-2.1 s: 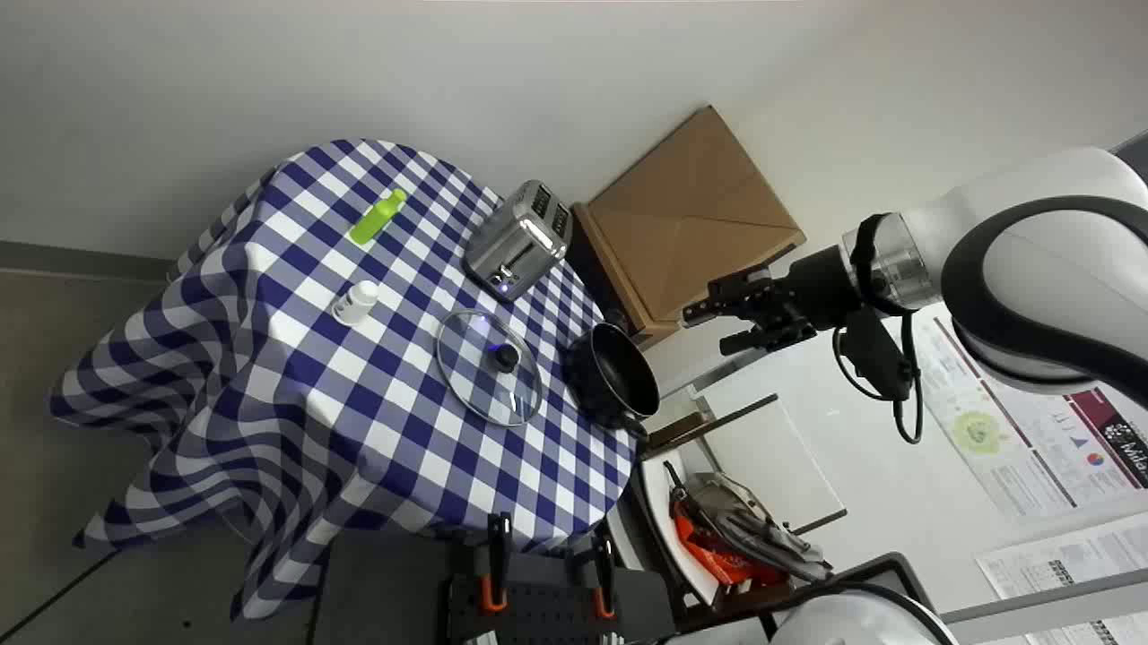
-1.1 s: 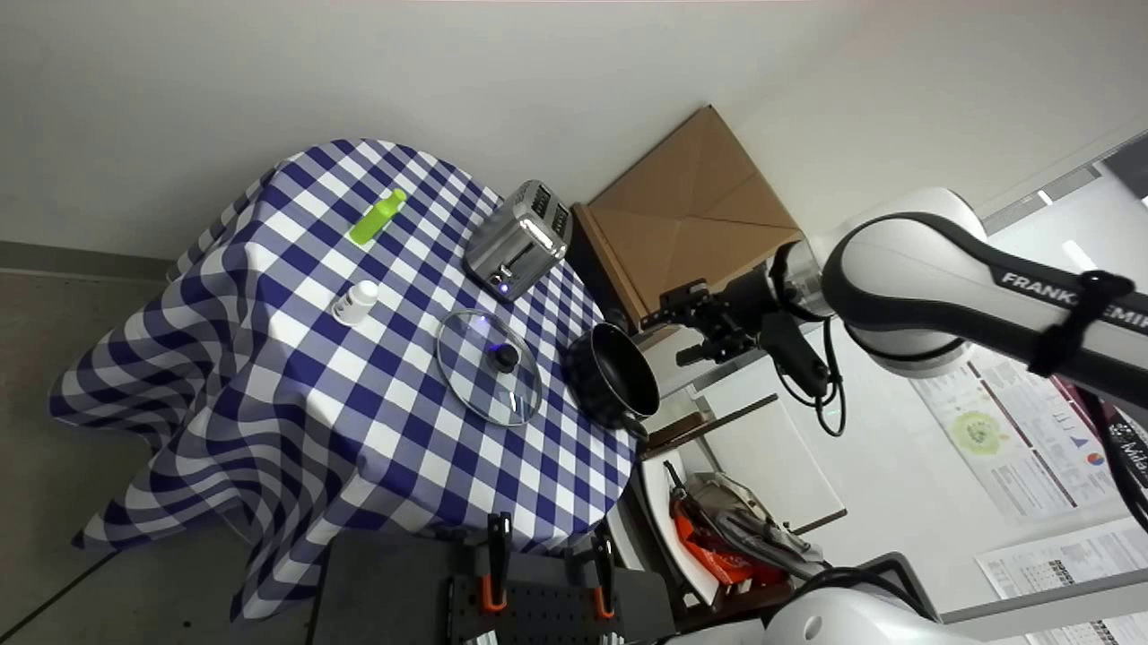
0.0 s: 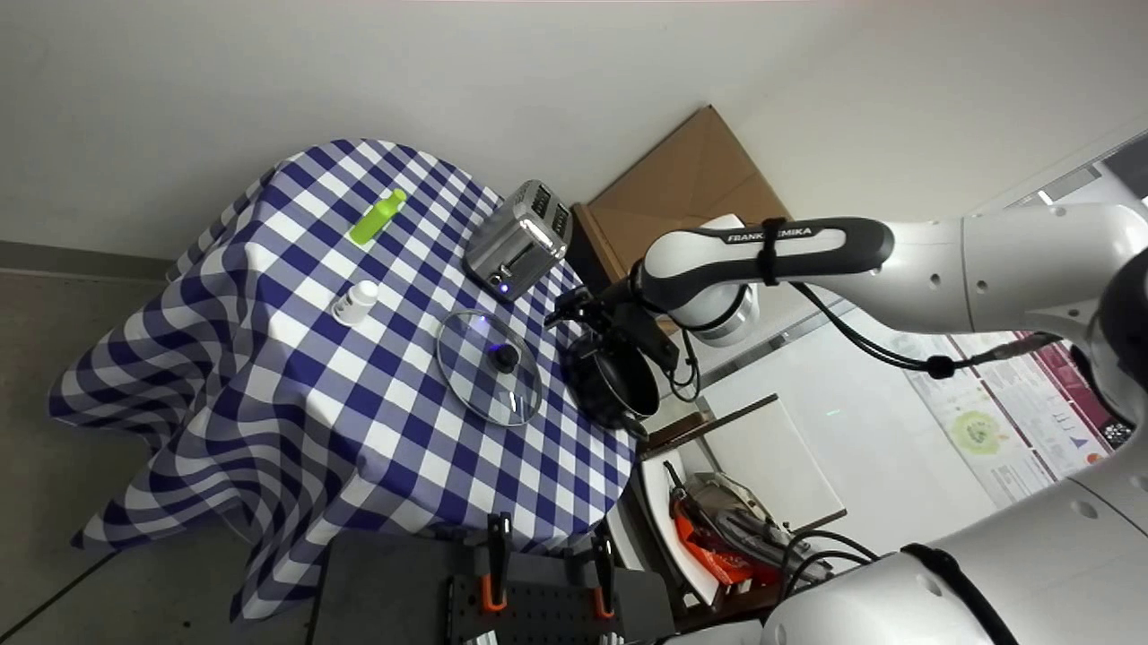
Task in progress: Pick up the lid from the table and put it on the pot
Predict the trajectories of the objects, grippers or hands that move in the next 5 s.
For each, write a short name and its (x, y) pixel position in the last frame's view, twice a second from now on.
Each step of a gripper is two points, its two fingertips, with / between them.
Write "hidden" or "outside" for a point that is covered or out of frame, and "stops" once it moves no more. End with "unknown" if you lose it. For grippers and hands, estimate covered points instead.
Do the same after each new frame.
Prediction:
glass lid with black knob: (490, 367) (490, 367) (490, 367) (490, 367) (487, 366) (487, 366) (488, 366) (488, 366) (492, 361) (517, 345) (575, 327)
gripper: (580, 352)/(547, 327) (545, 349)/(511, 326) (522, 355)/(488, 333) (518, 359)/(483, 340) (511, 354)/(492, 345) (511, 354)/(492, 345) (523, 357)/(491, 343) (519, 361)/(492, 350) (513, 359)/(494, 351) (538, 338)/(519, 329) (604, 321)/(587, 308)

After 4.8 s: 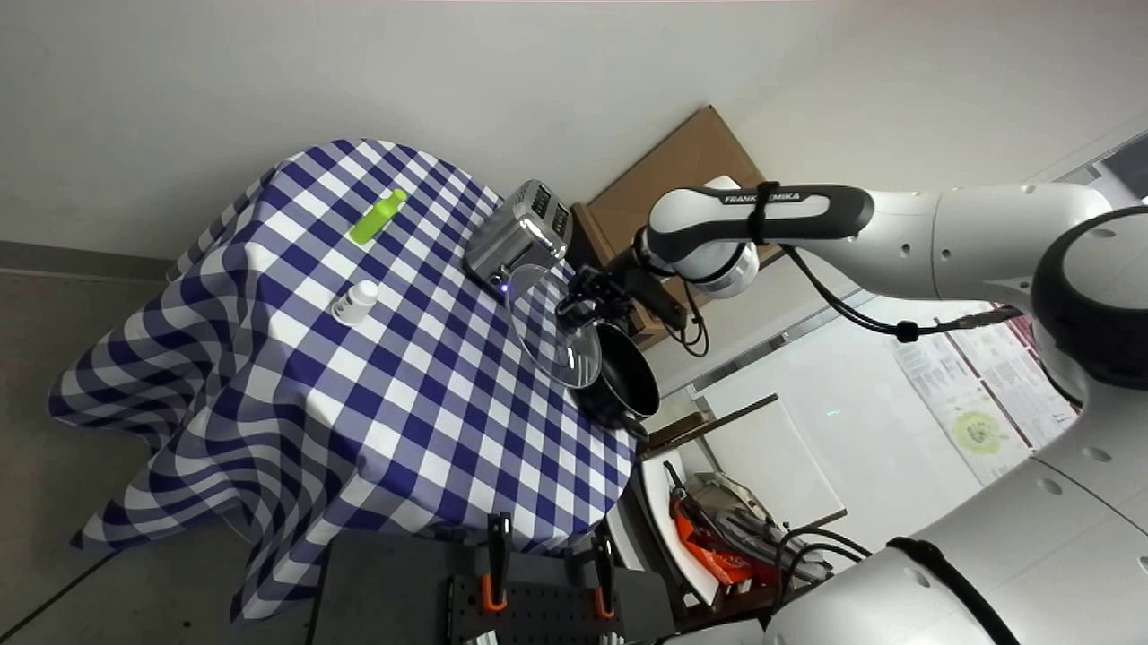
glass lid with black knob: (553, 326) (608, 328) (633, 337) (655, 347) (644, 355) (635, 359) (629, 364) stops
gripper: (577, 324)/(559, 313) (635, 326)/(620, 313) (664, 346)/(651, 331) (678, 351)/(665, 336) (666, 357)/(654, 344) (655, 361)/(643, 347) (650, 365)/(638, 352) (648, 369)/(635, 356) (661, 368)/(639, 345) (675, 339)/(652, 313) (660, 320)/(635, 293)

